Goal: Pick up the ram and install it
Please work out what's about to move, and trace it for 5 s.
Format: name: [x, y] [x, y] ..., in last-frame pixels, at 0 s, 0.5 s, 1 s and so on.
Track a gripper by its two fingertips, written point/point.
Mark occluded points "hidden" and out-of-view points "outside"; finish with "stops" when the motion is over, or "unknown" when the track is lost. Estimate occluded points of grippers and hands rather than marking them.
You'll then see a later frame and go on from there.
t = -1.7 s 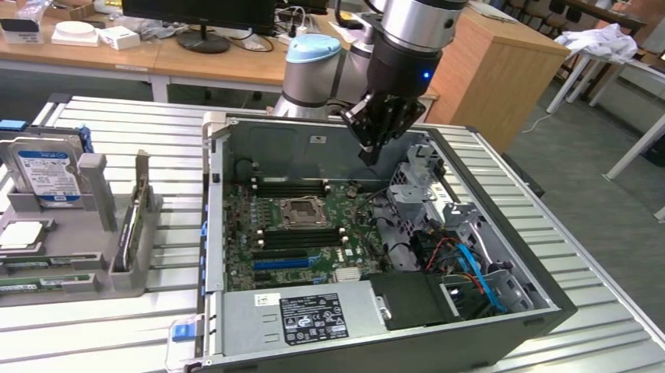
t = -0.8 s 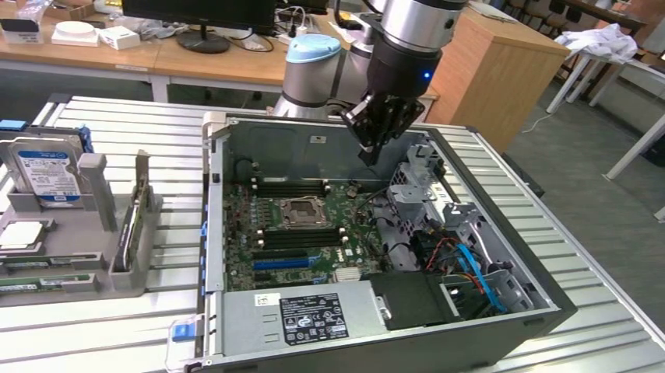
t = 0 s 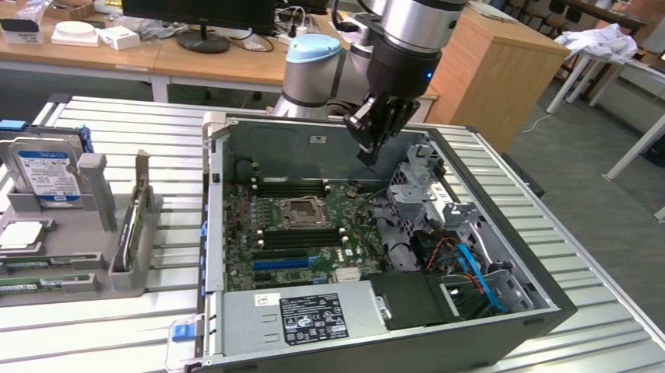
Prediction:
gripper: [366, 162]/[366, 162] [365, 162]/[365, 162] [364, 162]/[364, 162] [364, 162]/[364, 162] [363, 162]/[363, 162] [362, 163]/[362, 163] [361, 163]/[361, 163] [361, 163]/[361, 163] [360, 168]/[360, 168] [358, 173]/[358, 173] [348, 175]/[348, 175]

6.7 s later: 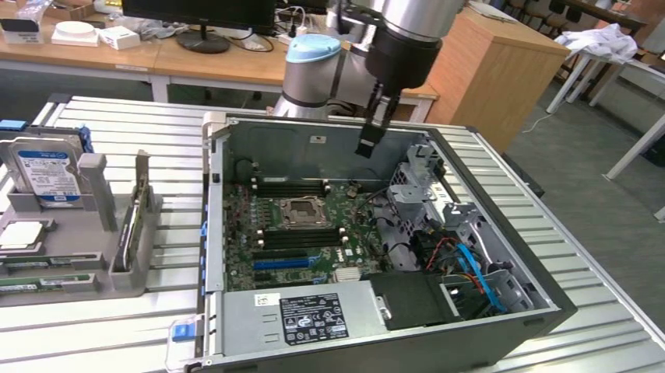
gripper: [363, 154]/[363, 154] [377, 154]/[377, 154] [390, 155]/[390, 155] [402, 155]/[402, 155] [415, 156]/[415, 156] [422, 156]/[422, 156] [419, 156]/[419, 156] [407, 155]/[407, 155] [394, 155]/[394, 155] [380, 154]/[380, 154] [366, 154]/[366, 154]

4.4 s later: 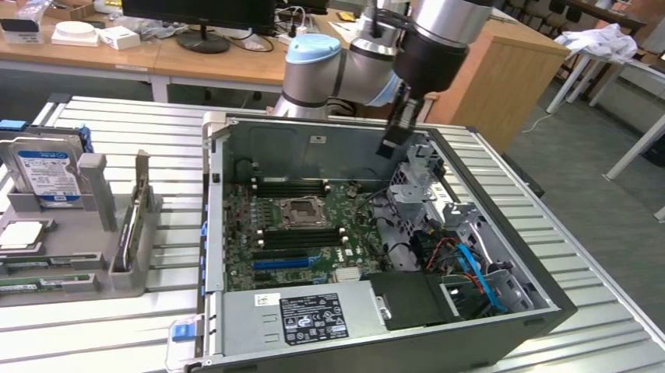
gripper: [383, 155]/[383, 155] [369, 154]/[369, 154] [354, 154]/[354, 154] [339, 153]/[339, 153] [324, 153]/[323, 153] [308, 153]/[308, 153] [292, 153]/[292, 154] [274, 153]/[274, 154] [256, 153]/[256, 153] [249, 153]/[249, 153] [256, 153]/[256, 153]

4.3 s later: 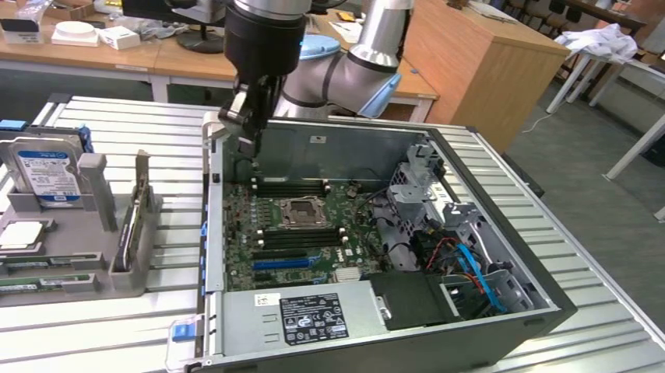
gripper: [249, 153]/[249, 153] [250, 153]/[250, 153] [267, 154]/[267, 154] [285, 154]/[285, 154] [302, 153]/[302, 153] [319, 151]/[319, 151] [331, 150]/[331, 150] [332, 150]/[332, 150] [331, 154]/[331, 154] [330, 159]/[330, 159] [329, 164]/[329, 164]

